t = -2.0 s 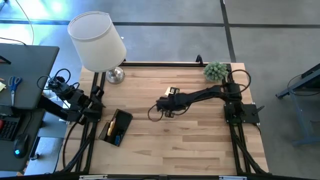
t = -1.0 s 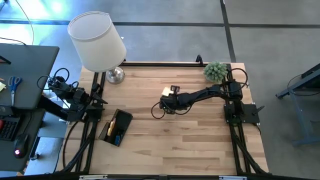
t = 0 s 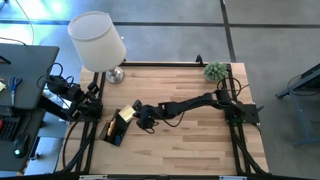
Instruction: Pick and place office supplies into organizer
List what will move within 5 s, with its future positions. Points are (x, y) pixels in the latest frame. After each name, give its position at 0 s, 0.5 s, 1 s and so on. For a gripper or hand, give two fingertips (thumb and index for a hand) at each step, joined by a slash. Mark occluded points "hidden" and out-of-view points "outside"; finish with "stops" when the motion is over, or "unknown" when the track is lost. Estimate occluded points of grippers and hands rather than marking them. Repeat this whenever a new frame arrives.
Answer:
yellow sticky note pad: (127, 114) (125, 118) (125, 115) (123, 117) (124, 119) stops
robot's left gripper: (101, 105)/(98, 109) (102, 104)/(99, 109) (106, 100)/(103, 105) (112, 102)/(111, 107) (113, 103)/(111, 108) (113, 103)/(111, 108) (113, 104)/(111, 108) (115, 101)/(114, 106) (111, 112)/(110, 114) (106, 114)/(106, 114) (111, 115)/(111, 115)
robot's right gripper: (134, 115)/(134, 115) (131, 118)/(131, 118) (131, 115)/(131, 115) (129, 116)/(129, 116) (130, 120)/(130, 120) (131, 120)/(130, 119) (131, 120)/(128, 118) (132, 112)/(131, 109) (148, 108)/(148, 108) (154, 109)/(154, 109) (159, 113)/(159, 113)

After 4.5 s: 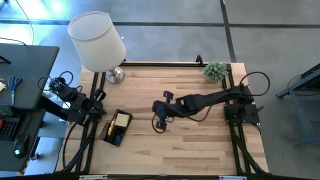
robot's left gripper: (106, 114)/(106, 114) (111, 115)/(111, 115) (119, 109)/(119, 109) (121, 109)/(121, 109) (122, 108)/(122, 108) (123, 109)/(123, 109) (122, 112)/(122, 112) stops
robot's right gripper: (154, 109)/(154, 109) (159, 113)/(159, 113) (176, 107)/(176, 107) (194, 103)/(194, 103) (197, 103)/(197, 103) (197, 101)/(197, 101) (198, 101)/(198, 101) (198, 101)/(198, 101) (201, 99)/(201, 99) stops

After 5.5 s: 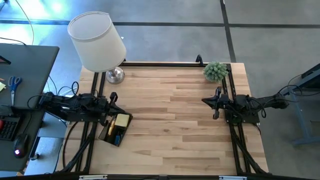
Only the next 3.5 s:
human hand: outside outside outside outside (9, 140)/(17, 139) (16, 138)/(26, 138) stops

